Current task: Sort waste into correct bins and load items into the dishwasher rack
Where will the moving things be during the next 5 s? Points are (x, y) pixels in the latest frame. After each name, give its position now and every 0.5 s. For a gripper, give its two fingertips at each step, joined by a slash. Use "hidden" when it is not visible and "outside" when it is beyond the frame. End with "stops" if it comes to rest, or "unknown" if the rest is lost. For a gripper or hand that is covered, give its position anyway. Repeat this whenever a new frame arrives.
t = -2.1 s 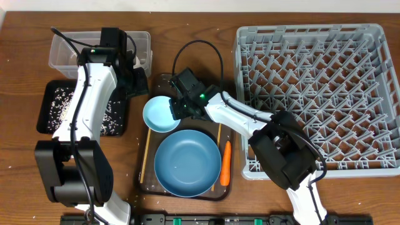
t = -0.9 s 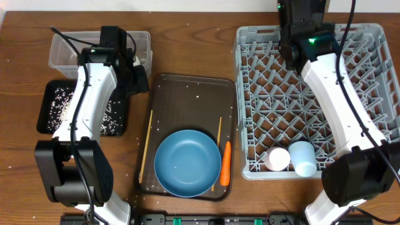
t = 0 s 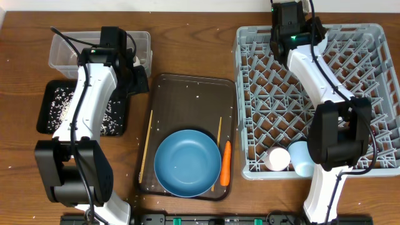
small light blue bowl: (314, 43) (304, 41) (299, 45) (286, 61) stops
large blue plate: (188, 163) (188, 163) (188, 163) (188, 163) (188, 163) (188, 163) (187, 164) (182, 166) (187, 129) (183, 122) (175, 121)
robot's right gripper: (325, 29)/(325, 29) (316, 36)/(316, 36) (306, 45)/(307, 44) (258, 68)/(276, 46) (233, 86)/(257, 67) (207, 122)/(224, 109) (199, 149)/(209, 141) (206, 149)/(206, 149) (215, 114)/(215, 114) (211, 114)/(218, 113) (197, 120)/(207, 119)

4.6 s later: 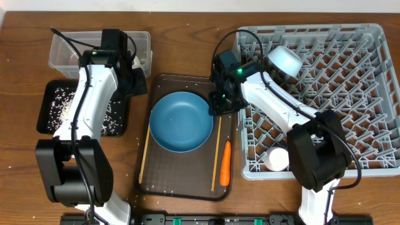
large blue plate: (181, 122) (174, 121) (176, 114) (224, 91) (293, 74) (361, 58) (384, 51) (375, 49) (372, 49) stops
robot's right gripper: (210, 112)/(220, 111) (197, 123)/(199, 123) (202, 115)/(202, 115) (266, 78)/(266, 78) (399, 65)/(399, 65) outside outside (354, 40)/(385, 29) (362, 34)/(394, 27) (383, 15)/outside (338, 26)/(381, 26)

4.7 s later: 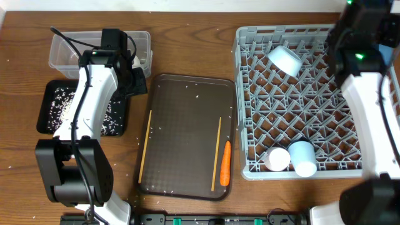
orange carrot: (226, 163) (226, 163) (226, 163) (226, 163) (226, 163) (226, 163) (222, 163) (218, 162) (214, 162) stops
robot's left gripper: (129, 92)/(144, 89) (128, 92)/(145, 88) (148, 100)/(164, 100) (182, 120)/(198, 123) (185, 133)/(202, 135) (216, 152)/(234, 162) (215, 163)/(231, 172) (206, 163)/(222, 169) (186, 150)/(200, 156) (212, 154)/(225, 163) (212, 162)/(225, 172)
robot's right gripper: (391, 9)/outside (283, 45)/(320, 38) (245, 58)/(278, 49) (282, 52)/(318, 49) (265, 56)/(299, 51) (267, 59)/(302, 54) (270, 61)/(305, 57) (270, 62)/(305, 58) (270, 62)/(305, 58) (271, 63)/(307, 59) (273, 65)/(308, 61)

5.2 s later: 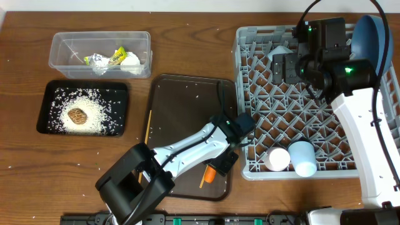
orange carrot: (214, 162) (212, 156) (210, 151) (164, 118) (112, 97) (99, 97) hidden hidden (109, 108) stops
robot's left gripper: (213, 162)/(226, 172) (216, 170)/(222, 174) (210, 160)/(215, 164) (169, 115)/(175, 116) (109, 98)/(115, 94) (99, 103)/(108, 95) (101, 108)/(116, 97) (146, 103)/(165, 102) (118, 105)/(136, 97) stops
robot's right gripper: (273, 65)/(308, 61) (273, 67)/(308, 63) (274, 66)/(309, 62) (274, 66)/(310, 62) (275, 66)/(310, 63) (275, 66)/(310, 63) (274, 66)/(310, 63) (266, 66)/(299, 62) (197, 109)/(218, 102) (203, 143)/(219, 139) (208, 150)/(222, 147)

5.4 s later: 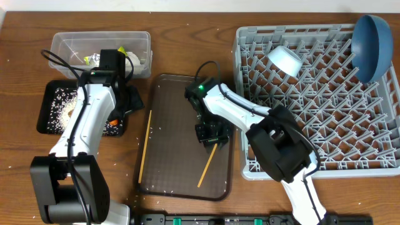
wooden chopstick: (212, 153) (205, 147) (214, 148) (214, 122) (229, 91) (256, 79) (267, 78) (267, 88) stops
robot's left gripper: (119, 112)/(137, 105) (119, 111)/(137, 104) (120, 111)/(137, 104) (120, 111)/(137, 103) (120, 111)/(137, 104) (120, 110)/(137, 103) (120, 110)/(137, 103) (120, 110)/(137, 103) (120, 110)/(137, 103) (117, 112)/(135, 105) (87, 124)/(103, 113)
robot's right gripper: (210, 151)/(217, 149) (207, 138)/(212, 137) (211, 135)/(211, 135) (207, 112)/(207, 112) (229, 83)/(229, 83) (269, 60)/(269, 60) (268, 69)/(268, 69) (257, 71)/(273, 69) (254, 61)/(273, 59) (223, 53)/(246, 45) (171, 82)/(188, 75)

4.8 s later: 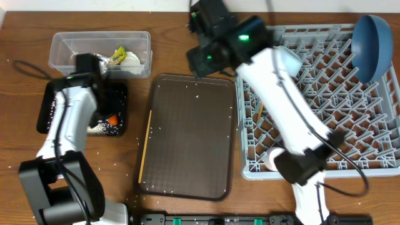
robot's left gripper: (97, 121)/(113, 111) (86, 125)/(101, 113) stops
robot's right gripper: (188, 70)/(207, 62) (151, 112)/(165, 103) (149, 115)/(160, 107) (151, 116)/(160, 109) (156, 120)/(165, 112) (151, 120)/(161, 114) (149, 133)/(158, 127) (148, 136)/(156, 130) (147, 137)/(156, 131) (155, 139)/(164, 133) (143, 136)/(157, 132)

